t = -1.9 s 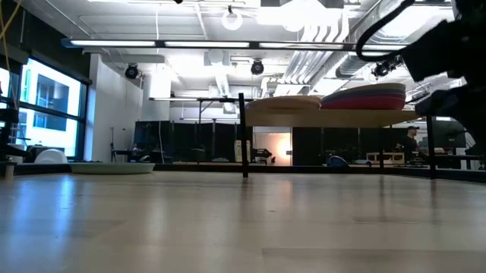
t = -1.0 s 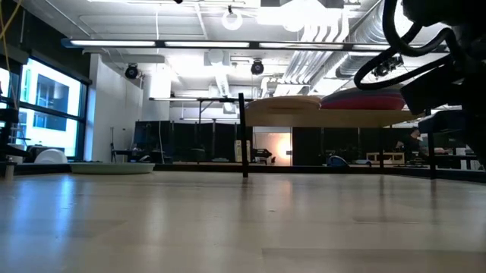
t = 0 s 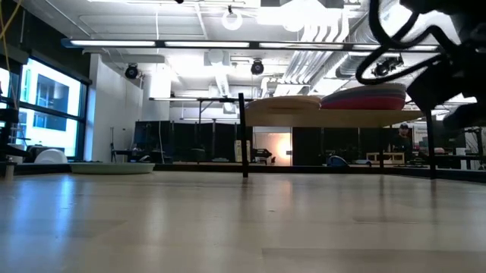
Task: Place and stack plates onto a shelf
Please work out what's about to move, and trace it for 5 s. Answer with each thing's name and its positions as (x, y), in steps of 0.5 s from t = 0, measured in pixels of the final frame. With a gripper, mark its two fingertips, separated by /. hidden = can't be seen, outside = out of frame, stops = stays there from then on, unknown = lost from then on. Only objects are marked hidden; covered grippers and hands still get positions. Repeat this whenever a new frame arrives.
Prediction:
orange plate: hidden (475, 173) (380, 67) (289, 56) (280, 61) (284, 80) (281, 84) (281, 89) (281, 90) (285, 99) (284, 99)
robot's left gripper: (182, 3)/outside (184, 5)/(185, 2) (185, 9)/(185, 6) (178, 13)/(177, 11) (177, 23)/(178, 22) (175, 33)/(177, 33) (173, 37)/(176, 37) (173, 37)/(176, 37) (173, 37)/(176, 37) (173, 37)/(176, 37) (170, 42)/(173, 42)
robot's right gripper: outside outside (377, 85)/(377, 85) (318, 58)/(318, 58) (307, 57)/(307, 57) (311, 77)/(311, 77) (308, 83)/(308, 83) (307, 86)/(307, 86) (306, 88)/(306, 88) (306, 88)/(309, 89) (304, 80)/(307, 82)

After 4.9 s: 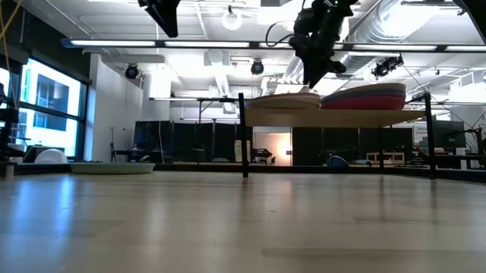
pale green plate: (112, 168) (112, 168) (112, 168) (112, 168) (112, 168) (112, 168) (111, 167) (118, 151) (170, 92) (215, 56) (248, 55)
robot's left gripper: (172, 37)/(176, 38) (146, 78)/(147, 80) (124, 125)/(127, 127) (119, 150)/(123, 152) (109, 162)/(113, 165) (110, 169)/(113, 172) (110, 173)/(111, 174) (122, 156)/(122, 156) (164, 96)/(164, 96) (212, 47)/(212, 47) (234, 62)/(234, 62)
robot's right gripper: (306, 85)/(309, 87) (304, 66)/(307, 69) (304, 66)/(307, 69) (303, 66)/(306, 69) (303, 66)/(306, 69) (302, 66)/(305, 69) (301, 66)/(304, 69) (299, 65)/(302, 68) (300, 64)/(303, 67) (299, 40)/(302, 42) (306, 40)/(310, 41)

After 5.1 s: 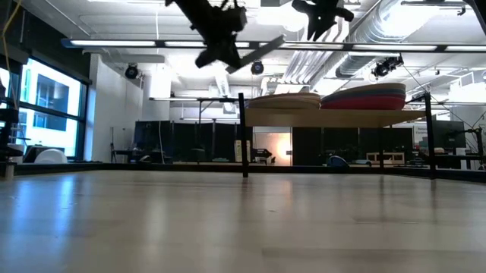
pale green plate: (255, 55) (267, 66) (278, 78) (283, 85) (285, 90) (283, 87) (283, 93) stops
robot's left gripper: (240, 66)/(240, 66) (263, 88)/(263, 88) (256, 99)/(256, 99) (260, 96)/(260, 96) (261, 94)/(258, 98) (256, 85)/(253, 90) (254, 88)/(250, 94) (240, 72)/(239, 76) (195, 35)/(196, 36) (150, 13)/(152, 10) (140, 45)/(143, 43)
robot's right gripper: (308, 40)/(313, 40) (306, 39)/(310, 40) (309, 41)/(313, 42) (309, 41)/(313, 42) (308, 41)/(312, 42) (305, 41)/(308, 42) (306, 42)/(310, 43) (300, 36)/(304, 38) (312, 9)/(314, 12) (323, 13)/(323, 18) (336, 47)/(335, 53)

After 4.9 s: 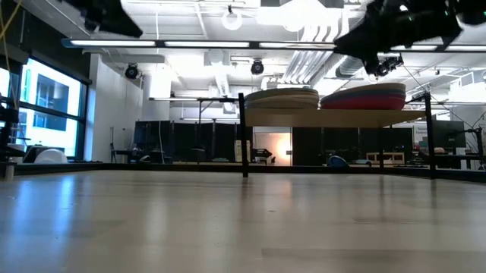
stack of multicoloured plates: (364, 97) (365, 96) (364, 96) (371, 93) (384, 98) (383, 79) (372, 87) (370, 91) stops
robot's left gripper: (142, 36)/(144, 33) (146, 70)/(148, 68) (146, 66)/(149, 65) (143, 59)/(145, 57) (143, 59)/(145, 57) (141, 63)/(144, 61) stops
robot's right gripper: (334, 43)/(333, 48) (345, 63)/(343, 68) (342, 53)/(341, 59) (346, 36)/(344, 44) (344, 80)/(346, 85) (344, 89)/(347, 93) (333, 105)/(336, 107) (336, 106)/(340, 107) (331, 81)/(335, 83) (352, 53)/(356, 57) (390, 53)/(396, 57)

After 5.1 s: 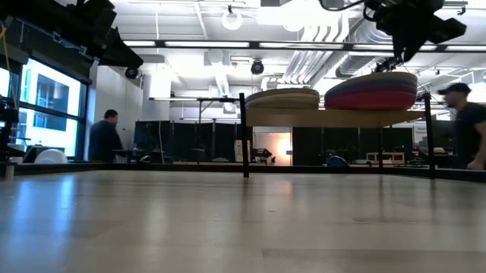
robot's left gripper: (141, 64)/(143, 62) (141, 64)/(143, 62) (141, 64)/(143, 62) (136, 50)/(138, 47) (125, 51)/(127, 48) (124, 56)/(126, 54) (135, 76)/(136, 75) (137, 93)/(137, 92) (135, 101)/(135, 101) stops
robot's right gripper: (396, 57)/(403, 60) (399, 84)/(405, 85) (386, 86)/(392, 88) (358, 50)/(361, 54) (352, 21)/(351, 27) (354, 55)/(353, 60) (356, 66)/(355, 72) (360, 72)/(358, 78) (371, 80)/(367, 86) (375, 102)/(373, 108) (375, 102)/(373, 108)

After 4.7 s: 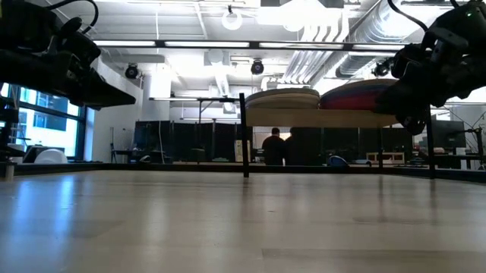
robot's left gripper: (135, 100)/(135, 100) (135, 100)/(135, 100) (132, 86)/(132, 85) (126, 66)/(125, 65) stops
robot's right gripper: (375, 102)/(373, 108) (375, 102)/(373, 108) (380, 86)/(377, 93) (386, 60)/(382, 67) stops

